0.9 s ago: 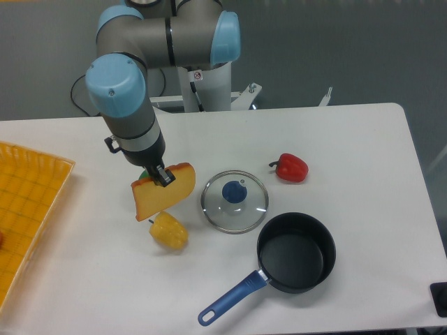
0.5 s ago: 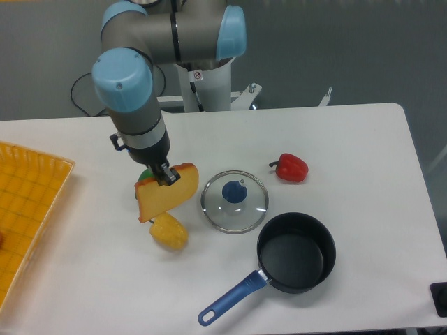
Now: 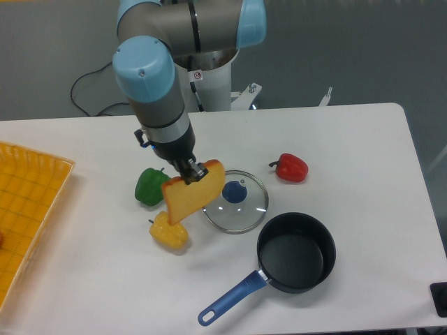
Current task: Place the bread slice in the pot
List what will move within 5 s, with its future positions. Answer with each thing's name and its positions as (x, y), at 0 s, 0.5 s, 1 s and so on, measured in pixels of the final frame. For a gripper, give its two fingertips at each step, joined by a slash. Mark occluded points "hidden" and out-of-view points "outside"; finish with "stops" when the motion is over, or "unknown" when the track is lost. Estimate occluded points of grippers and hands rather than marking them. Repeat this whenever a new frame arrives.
bread slice: (193, 191) (231, 204) (269, 218) (282, 229) (296, 239) (307, 248) (309, 251) (311, 254) stops
gripper: (188, 181)/(188, 181) (223, 186)/(223, 186) (265, 210)/(265, 210) (292, 215)/(292, 215) (300, 228)/(300, 228) (305, 239)/(305, 239) (306, 241)/(306, 241) (309, 245)/(309, 245) stops

